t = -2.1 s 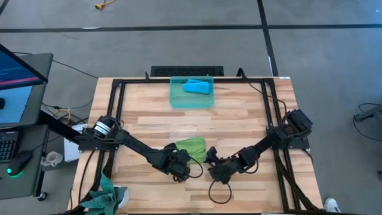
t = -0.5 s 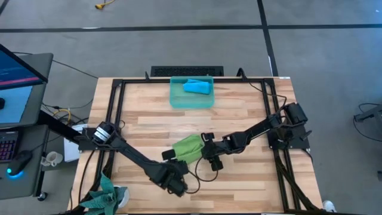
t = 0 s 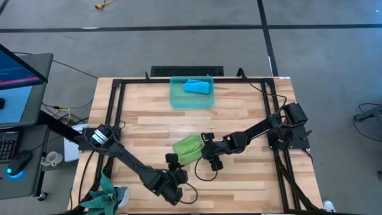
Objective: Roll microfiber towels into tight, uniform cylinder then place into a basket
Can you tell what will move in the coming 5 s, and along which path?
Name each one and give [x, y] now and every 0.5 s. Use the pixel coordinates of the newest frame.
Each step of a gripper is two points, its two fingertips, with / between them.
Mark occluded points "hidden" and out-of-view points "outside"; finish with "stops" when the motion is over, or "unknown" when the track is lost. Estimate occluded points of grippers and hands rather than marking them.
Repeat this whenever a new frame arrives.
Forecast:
green microfiber towel: [189, 149] [189, 149] [189, 148] [190, 148] [192, 154] [196, 165] stops
robot's left gripper: [185, 165]/[185, 170] [186, 163]/[187, 170] [186, 161]/[187, 169] [180, 152]/[181, 159] [180, 158]/[180, 159] [181, 172]/[181, 173] [183, 166]/[184, 166] stops
robot's right gripper: [204, 157]/[202, 149] [204, 157]/[202, 149] [204, 157]/[202, 149] [204, 158]/[202, 149] [205, 162]/[204, 158] [211, 179]/[211, 178] [213, 178]/[212, 177] [212, 177]/[212, 174] [213, 178]/[212, 173] [203, 176]/[202, 172] [204, 172]/[204, 169]

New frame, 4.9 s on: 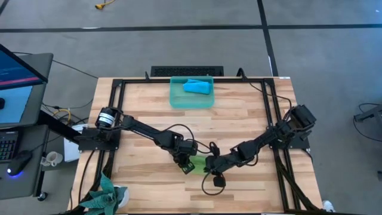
robot's left gripper: [183, 165]/[184, 166] [183, 167]/[184, 168] [183, 167]/[185, 171] [181, 161]/[183, 165] [187, 158]/[188, 164] [192, 157]/[194, 162] [187, 161]/[189, 165] [184, 163]/[187, 167] stops
robot's right gripper: [204, 172]/[204, 170] [205, 168]/[205, 166] [206, 165]/[206, 162] [207, 164]/[207, 162] [207, 164]/[207, 162] [207, 164]/[207, 162] [207, 164]/[207, 162] [207, 164]/[207, 162] [207, 165]/[207, 160] [214, 162]/[214, 156] [217, 163]/[218, 158]

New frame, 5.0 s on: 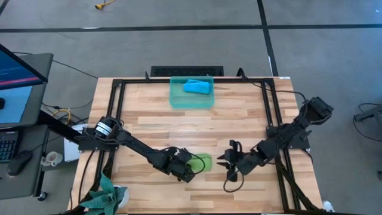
robot's left gripper: [185, 163]/[188, 167] [185, 163]/[188, 167] [185, 163]/[188, 167] [185, 163]/[188, 167] [185, 163]/[188, 167] [185, 163]/[188, 168] [185, 163]/[189, 171] [172, 150]/[176, 158] [188, 153]/[191, 161] [195, 151]/[196, 159] [193, 159]/[193, 168]
robot's right gripper: [217, 163]/[218, 158] [211, 161]/[212, 152] [206, 158]/[207, 150] [205, 165]/[206, 157] [204, 168]/[205, 162] [206, 166]/[206, 165] stops

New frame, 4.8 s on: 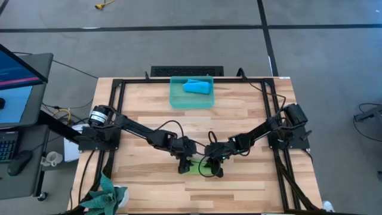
green microfiber towel: [197, 167] [197, 167] [197, 168] [197, 169] [196, 163] [197, 130] [198, 103] [197, 98] [197, 94] stops
robot's left gripper: [193, 156]/[194, 165] [191, 158]/[191, 167] [188, 163]/[189, 171] [189, 168]/[189, 169] [186, 163]/[186, 165] [188, 136]/[188, 137] [188, 100]/[188, 101] [188, 88]/[188, 89] [190, 92]/[190, 92] [190, 92]/[190, 94] [188, 89]/[190, 94]
robot's right gripper: [206, 168]/[206, 167] [206, 168]/[206, 167] [206, 168]/[206, 167] [206, 169]/[206, 168] [203, 167]/[203, 166] [202, 140]/[202, 139] [202, 104]/[202, 104] [201, 92]/[201, 91] [205, 93]/[205, 92] stops

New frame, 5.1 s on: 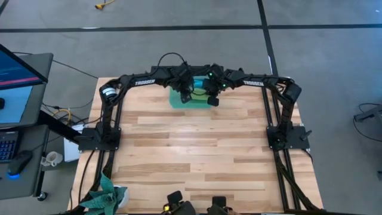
robot's left gripper: [187, 88]/[189, 94] [184, 84]/[187, 90] [176, 81]/[179, 88] [164, 76]/[168, 84] [157, 88]/[160, 95] [155, 109]/[157, 116] [156, 122]/[156, 129] [153, 127]/[153, 127] [146, 123]/[146, 123] [149, 124]/[149, 124] [149, 125]/[149, 125]
robot's right gripper: [206, 94]/[206, 93] [206, 94]/[206, 93] [206, 97]/[207, 91] [207, 95]/[208, 88] [216, 100]/[216, 95] [222, 115]/[222, 112] [232, 130]/[231, 127] [242, 135]/[241, 132] [244, 135]/[243, 133] [241, 135]/[240, 132] [239, 135]/[238, 132]

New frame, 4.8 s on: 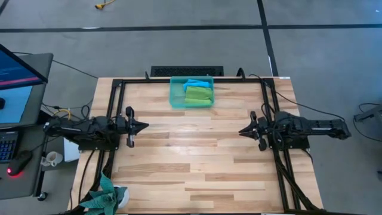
robot's right gripper: [239, 135]/[239, 132] [240, 124]/[240, 121] [237, 96]/[238, 93] [224, 90]/[225, 88] [208, 89]/[209, 83] [202, 92]/[202, 87] [201, 91]/[202, 86] [202, 93]/[203, 89] [203, 96]/[203, 93] stops

